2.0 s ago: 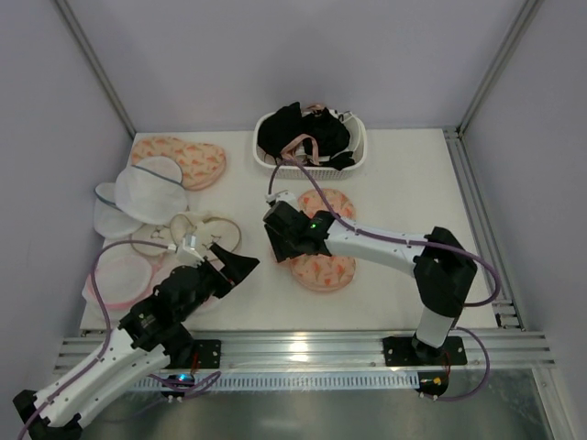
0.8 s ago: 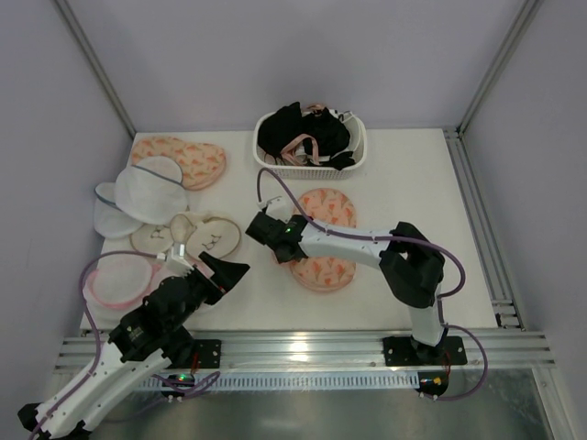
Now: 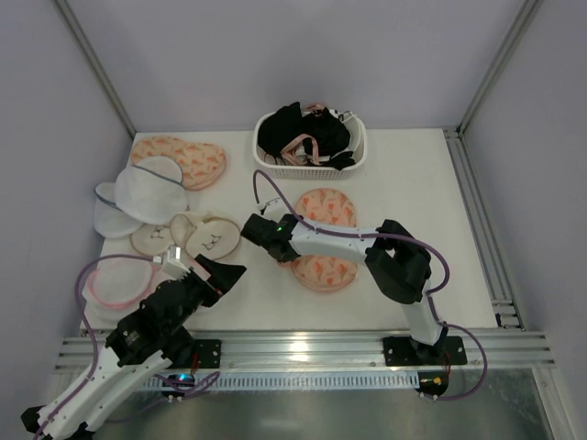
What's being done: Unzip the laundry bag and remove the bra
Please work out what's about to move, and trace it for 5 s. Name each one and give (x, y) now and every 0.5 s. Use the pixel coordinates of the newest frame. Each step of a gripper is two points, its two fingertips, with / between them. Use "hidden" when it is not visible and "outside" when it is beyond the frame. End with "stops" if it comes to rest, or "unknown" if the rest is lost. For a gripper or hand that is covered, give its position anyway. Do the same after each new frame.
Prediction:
peach patterned mesh laundry bag: (323, 240) (332, 238) (334, 239) (357, 241) (360, 240) (351, 236) (350, 236) (348, 238) (343, 241) (338, 243) (337, 244)
pink bra: hidden hidden (331, 239) (331, 239) (329, 238) (321, 234) (319, 234) (315, 234) (310, 234) (306, 235) (303, 216)
robot's left gripper: (228, 280)/(244, 266) (228, 280)/(243, 266) (234, 280)/(250, 265) (244, 277)/(263, 263) (243, 274)/(261, 261) (239, 275)/(257, 263) stops
robot's right gripper: (295, 252)/(295, 252) (308, 245)/(308, 245) (365, 230)/(365, 230) (425, 228)/(444, 236) (354, 237)/(376, 241) (333, 234)/(348, 238) (332, 231)/(345, 234) (330, 236)/(339, 239) (324, 236)/(324, 236) (314, 236)/(316, 237) (314, 221)/(314, 221)

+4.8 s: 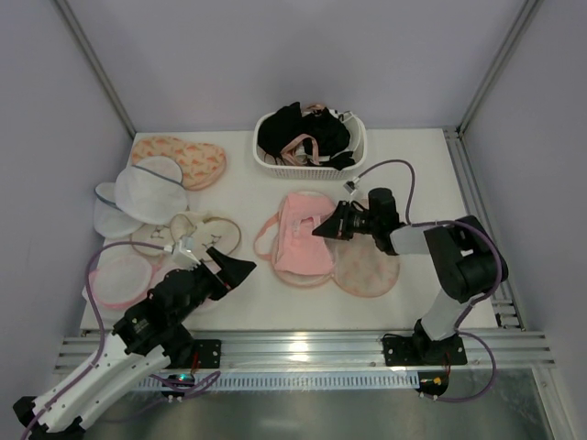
peach patterned mesh laundry bag: (337, 244) (337, 244) (337, 244) (337, 244) (337, 244) (337, 244) (337, 244) (337, 244) (337, 243) (343, 242) (349, 241)
pink bra: (305, 234) (298, 177) (293, 125) (296, 115) (295, 125) stops
robot's right gripper: (313, 232)/(313, 233) (308, 175)/(308, 175) (295, 109)/(296, 109) (305, 99)/(306, 99) (296, 137)/(308, 140) (315, 105)/(332, 106) (373, 223)/(393, 228) (394, 262)/(408, 268) (397, 271)/(397, 272) (406, 262)/(406, 262) (401, 217)/(401, 217)

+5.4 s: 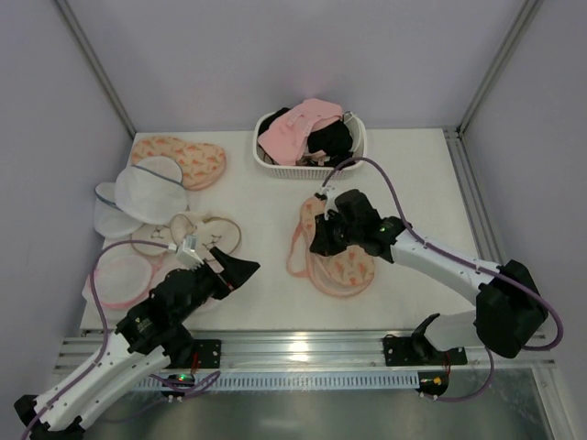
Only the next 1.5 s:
robot's left gripper: (241, 275)/(258, 263) (243, 277)/(262, 266) (259, 264)/(278, 261) (266, 261)/(285, 260)
robot's right gripper: (312, 249)/(314, 247) (329, 230)/(358, 223) (368, 239)/(399, 237) (371, 241)/(402, 239)

